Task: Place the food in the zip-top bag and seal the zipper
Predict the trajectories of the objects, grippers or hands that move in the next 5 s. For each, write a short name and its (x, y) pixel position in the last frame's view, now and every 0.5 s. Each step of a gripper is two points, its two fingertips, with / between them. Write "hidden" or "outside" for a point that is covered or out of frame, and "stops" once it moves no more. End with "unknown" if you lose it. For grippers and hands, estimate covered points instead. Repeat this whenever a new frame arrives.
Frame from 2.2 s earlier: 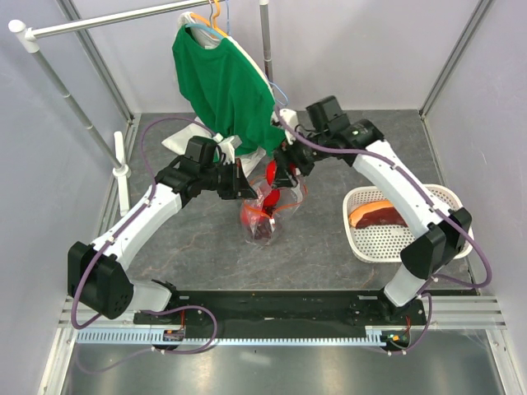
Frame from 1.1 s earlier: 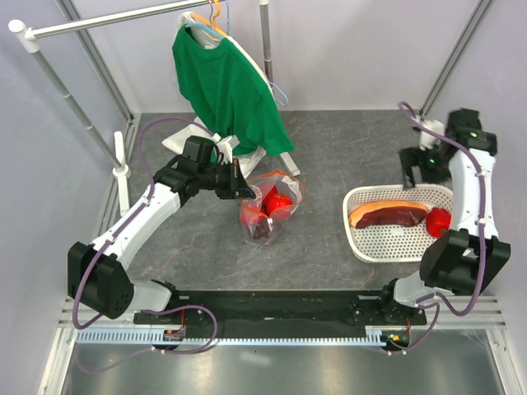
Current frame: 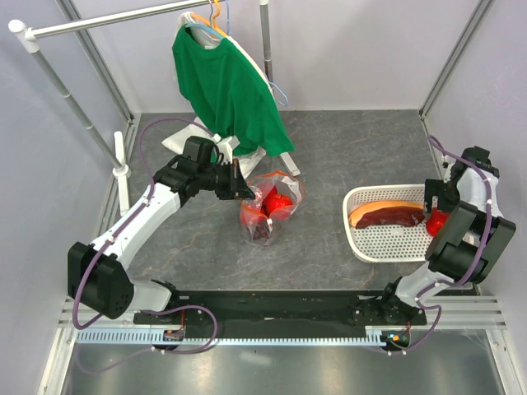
red apple: (279, 206) (279, 206) (279, 206) (279, 206) (279, 206) (279, 206) (278, 207) (277, 210) (274, 209) (273, 209) (269, 203)
red bell pepper: (439, 222) (436, 224) (434, 223) (405, 181) (320, 165) (278, 180) (265, 189) (271, 201) (274, 197) (274, 197) (273, 191)
dark red round fruit: (268, 197) (268, 197) (268, 197) (268, 197) (267, 198) (266, 198) (265, 199) (263, 200) (260, 200) (259, 200) (264, 185)
bunch of purple grapes: (261, 230) (261, 230) (261, 230) (261, 230) (261, 230) (261, 230) (260, 230) (259, 230) (256, 230) (255, 230) (272, 221)
robot's right gripper: (429, 219)/(460, 223) (423, 221)/(452, 226) (423, 221)/(446, 225) (414, 182)/(436, 184) (315, 162)/(329, 156) (271, 186)/(284, 176) (262, 198)/(279, 189) (258, 188)/(276, 174) (269, 188)/(282, 177) (289, 190)/(302, 181) (293, 196)/(293, 196)

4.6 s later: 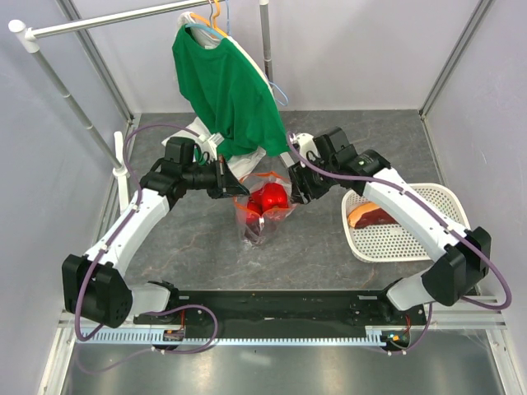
clear zip-top bag with orange zipper: (263, 206) (265, 200) (249, 214) (251, 216) (246, 216) (247, 217) (245, 215) (244, 209) stops
red apple: (273, 209) (268, 202) (238, 226) (247, 218) (244, 219) (242, 219) (241, 217) (240, 211) stops
red bell pepper: (273, 197) (273, 190) (262, 222) (266, 230) (264, 233) (263, 232) (265, 226) (264, 216) stops
red apple: (250, 213) (261, 217) (235, 232) stops
dark red round fruit: (259, 200) (266, 181) (227, 208) (226, 210) (220, 209) (221, 209) (218, 208) (216, 209) (214, 211) stops
bunch of purple grapes: (254, 230) (278, 218) (254, 227) (252, 224) stops
robot's left gripper: (249, 192)/(249, 192) (249, 196)/(249, 196) (251, 207)/(251, 207) (226, 198)/(242, 211) (224, 182)/(233, 214) (235, 186)/(237, 201) (232, 186)/(232, 186) (226, 178)/(226, 178) stops
robot's right gripper: (292, 200)/(302, 192) (282, 184)/(282, 184) (262, 181)/(262, 181) (259, 191)/(259, 191) (255, 193)/(255, 193) (253, 195)/(253, 195) (265, 195)/(270, 175) (309, 226)/(319, 202) (293, 219)/(302, 201) (286, 222)/(292, 208) (288, 222)/(298, 205)

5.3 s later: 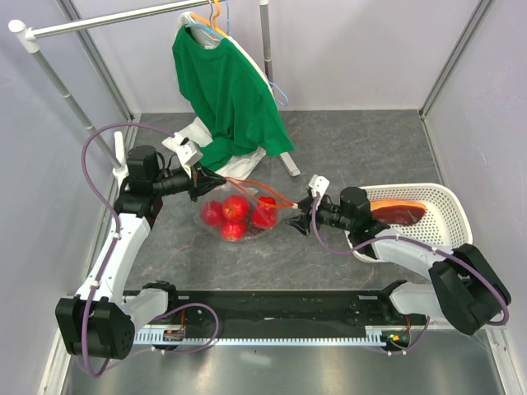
clear zip-top bag with orange zipper: (243, 209) (251, 209) (259, 208) (269, 210) (268, 212) (267, 215) (267, 219) (266, 217) stops
red apple: (236, 207) (244, 209) (253, 212) (263, 219) (262, 221) (260, 224) (259, 228) (259, 225) stops
red bell pepper: (264, 212) (270, 209) (275, 208) (277, 212) (274, 218) (270, 224) (268, 225) (267, 220) stops
red apple: (233, 230) (247, 231) (259, 233) (267, 237) (266, 239) (264, 241) (261, 244) (261, 242) (262, 239) stops
dark red round fruit: (212, 213) (225, 216) (237, 219) (249, 221) stops
bunch of purple grapes: (251, 223) (264, 223) (277, 225) (287, 230) (287, 232) (285, 234) (284, 240) (284, 237) (284, 230) (286, 225) (287, 227)
robot's left gripper: (225, 180)/(225, 180) (224, 180)/(224, 180) (218, 177)/(224, 188) (252, 189)/(254, 222) (279, 188)/(280, 221) (288, 189)/(289, 213) (290, 199)/(289, 211) (287, 205)/(287, 205) (281, 195)/(281, 195) (281, 196)/(281, 197) (280, 178)/(282, 200)
robot's right gripper: (286, 221)/(294, 206) (282, 206)/(282, 206) (287, 200)/(287, 199) (291, 211)/(291, 211) (293, 210)/(293, 209) (291, 212)/(291, 211) (290, 216)/(290, 216) (290, 223)/(289, 205) (288, 211)/(293, 195) (285, 196)/(285, 196) (288, 200)/(288, 200)

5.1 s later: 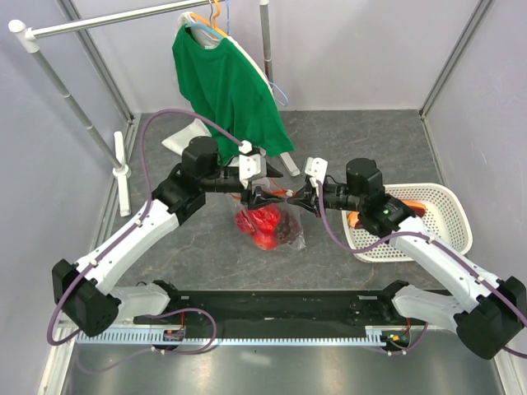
clear zip-top bag with orange zipper: (268, 215) (270, 216) (272, 216) (274, 216) (275, 212) (273, 210) (271, 210) (285, 218) (289, 220) (276, 220) (263, 209)
red apple: (259, 221) (262, 221) (264, 221) (266, 221) (266, 217) (264, 214) (267, 214) (277, 223) (278, 225) (271, 223) (256, 204)
red bell pepper: (265, 216) (268, 216) (270, 215) (272, 214) (271, 208) (271, 205) (273, 206) (282, 214) (282, 216) (276, 216) (268, 209)
red apple: (266, 239) (271, 238) (276, 236) (278, 238) (276, 235) (272, 233) (276, 231) (291, 240) (294, 240) (281, 240) (263, 231)
dark red round fruit: (247, 221) (250, 221) (252, 223) (256, 225) (255, 220) (252, 217) (255, 217) (269, 228) (270, 230) (257, 230) (241, 219)
bunch of purple grapes: (287, 228) (291, 225) (294, 222) (297, 223) (296, 222) (295, 222) (298, 218) (308, 226) (310, 225) (301, 225) (287, 220)
robot's left gripper: (284, 177)/(285, 199) (291, 184)/(291, 202) (292, 193)/(292, 195) (282, 190)/(282, 191) (254, 185)/(254, 186) (227, 181)/(227, 182) (215, 183)/(216, 185) (231, 177)/(234, 200) (257, 189)/(257, 208) (258, 202)/(258, 202) (254, 185)/(254, 185)
robot's right gripper: (288, 199)/(288, 199) (288, 198)/(288, 198) (289, 198)/(289, 198) (291, 197)/(291, 197) (294, 194)/(294, 194) (299, 194)/(299, 194) (301, 194)/(301, 194) (300, 196)/(300, 196) (301, 198)/(301, 198) (300, 201)/(301, 197) (297, 211)/(308, 183)

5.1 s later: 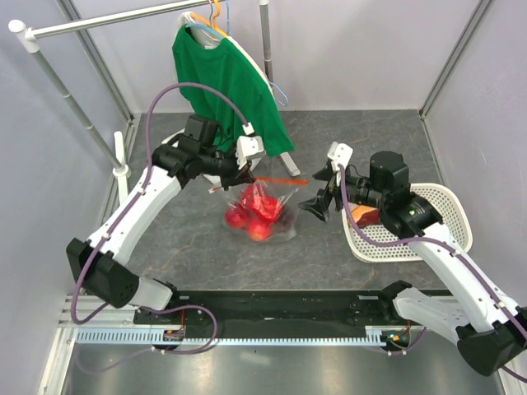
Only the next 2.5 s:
clear zip-top bag with orange zipper: (260, 206) (254, 177) (252, 209) (251, 237) (250, 245) (249, 246)
red apple: (253, 198) (248, 171) (249, 207) (249, 232) stops
red bell pepper: (266, 207) (262, 179) (264, 214) (263, 248) (264, 256) (263, 257)
red apple: (259, 229) (250, 194) (244, 216) (240, 236) (240, 243) (240, 244)
dark red round fruit: (237, 216) (229, 181) (229, 199) (235, 212) (235, 216) (232, 218)
bunch of purple grapes: (283, 218) (271, 186) (266, 202) (270, 221) stops
robot's left gripper: (254, 180)/(254, 180) (258, 156)/(258, 156) (244, 212)/(244, 212) (245, 255)/(245, 259) (246, 215)/(252, 240) (184, 178)/(209, 191)
robot's right gripper: (300, 203)/(313, 176) (313, 177)/(330, 159) (314, 181)/(330, 162) (314, 182)/(330, 163) (316, 184)/(333, 167) (326, 184)/(348, 173)

